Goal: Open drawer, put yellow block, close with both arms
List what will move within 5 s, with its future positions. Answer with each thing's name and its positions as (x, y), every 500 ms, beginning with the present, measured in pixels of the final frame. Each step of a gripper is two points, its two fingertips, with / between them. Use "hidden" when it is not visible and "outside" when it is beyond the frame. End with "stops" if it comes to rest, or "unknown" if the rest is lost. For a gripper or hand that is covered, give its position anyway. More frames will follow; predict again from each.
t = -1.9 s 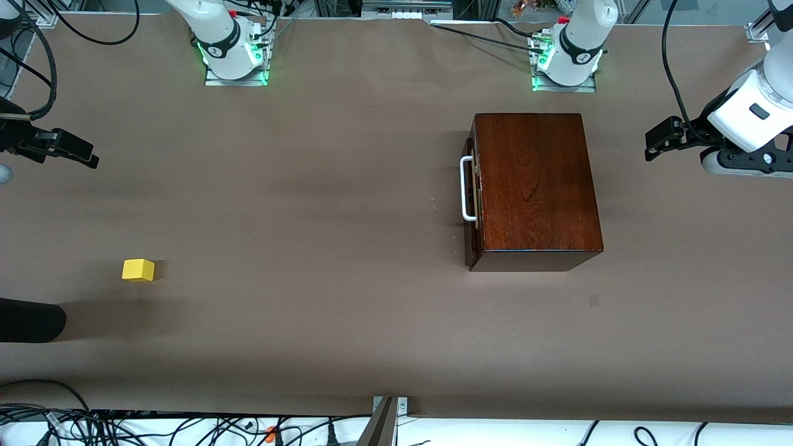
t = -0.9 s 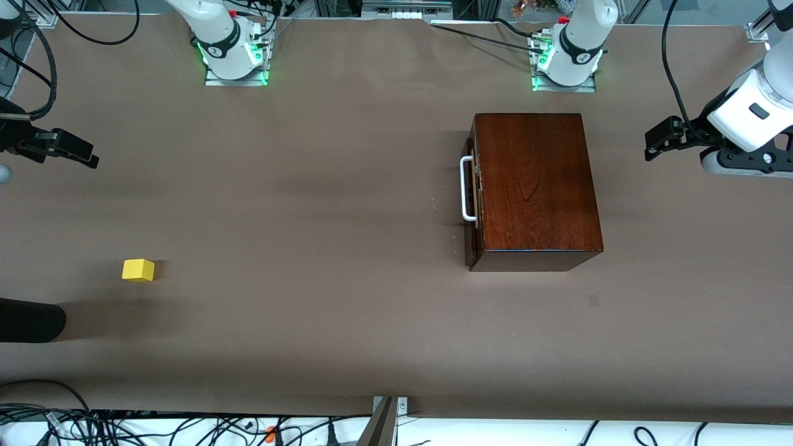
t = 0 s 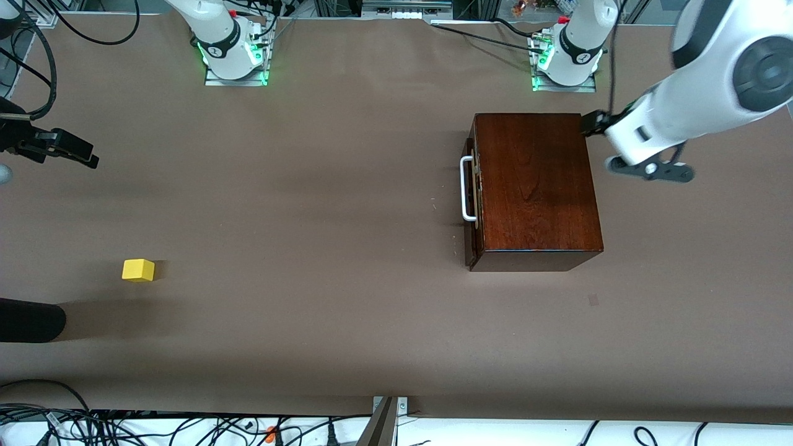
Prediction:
wooden drawer with white handle: (520, 190) (520, 190) (520, 190) (520, 190) (520, 190) (520, 190) (519, 190) (506, 190) (491, 190) (485, 190) (474, 190)
robot's left gripper: (587, 132)/(633, 138) (504, 153)/(544, 164) (440, 164)/(477, 172) (434, 178)/(469, 182) (434, 182)/(468, 186) (430, 180)/(464, 185) (431, 182)/(464, 186) (416, 181)/(449, 186) (400, 182)/(433, 187) (395, 184)/(428, 188) (385, 184)/(418, 188)

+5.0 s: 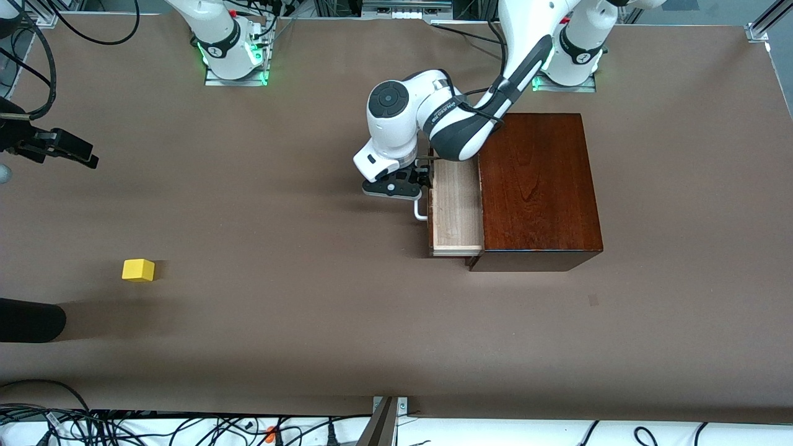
yellow block: (139, 270) (139, 270) (139, 270) (139, 270) (139, 270) (139, 270) (139, 270) (129, 269) (116, 251) (157, 196) (285, 157)
robot's left gripper: (384, 184)/(417, 188) (392, 177)/(428, 179) (448, 165)/(490, 159) (538, 160)/(586, 164) (629, 149)/(682, 156) (655, 160)/(707, 163) (652, 159)/(705, 162) (647, 154)/(700, 158) stops
robot's right gripper: (46, 158)/(94, 164) (46, 158)/(94, 164) (45, 159)/(93, 164) (8, 183)/(57, 190) (36, 246)/(82, 250) (96, 281)/(134, 281) (118, 275)/(151, 274) (131, 271)/(151, 270) (79, 251)/(103, 249) (118, 185)/(142, 192) (280, 150)/(298, 167)

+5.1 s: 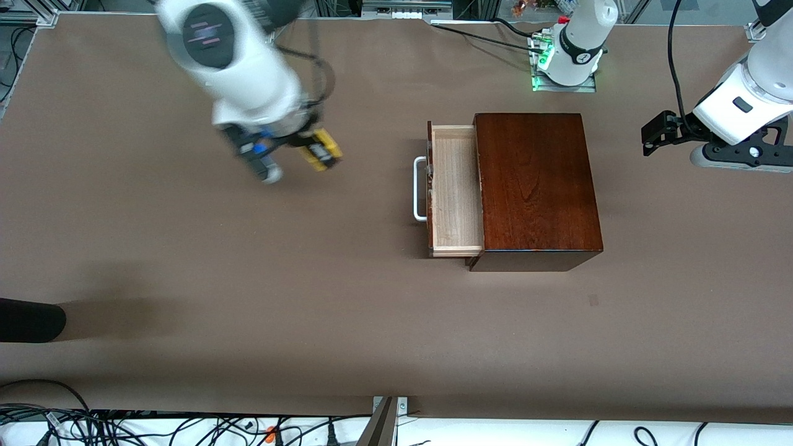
yellow block: (321, 150) (422, 143) (443, 166) (450, 178) stops
robot's left gripper: (647, 151)/(699, 155) (646, 149)/(699, 153) (646, 149)/(699, 153) (646, 149)/(699, 153) (646, 148)/(699, 152) (642, 145)/(694, 150) (597, 136)/(644, 146) (514, 117)/(550, 143) (443, 149)/(462, 184) (397, 168)/(403, 203) (398, 173)/(399, 206)
robot's right gripper: (317, 143)/(332, 161) (420, 132)/(424, 153) (447, 161)/(447, 181) (453, 170)/(453, 189) (449, 165)/(449, 198) (394, 146)/(405, 185) (238, 159)/(273, 188) (120, 176)/(166, 188) (82, 171)/(127, 176) (69, 170)/(116, 174) (68, 168)/(115, 172)

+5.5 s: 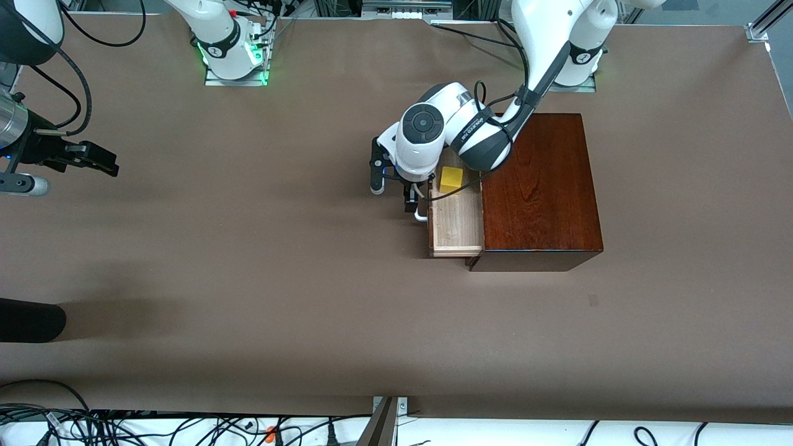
yellow block: (451, 181) (470, 181) hidden hidden hidden hidden hidden hidden hidden hidden hidden
wooden drawer with white handle: (475, 190) (493, 190) (507, 190) (515, 190) stops
robot's left gripper: (409, 173)/(409, 205) (428, 169)/(429, 203) (443, 170)/(445, 204) (449, 170)/(451, 204) (451, 170)/(453, 204) (453, 170)/(456, 204) (456, 165)/(463, 200) (496, 149)/(529, 180) (603, 168)/(650, 189) (656, 163)/(709, 169) (651, 161)/(700, 167)

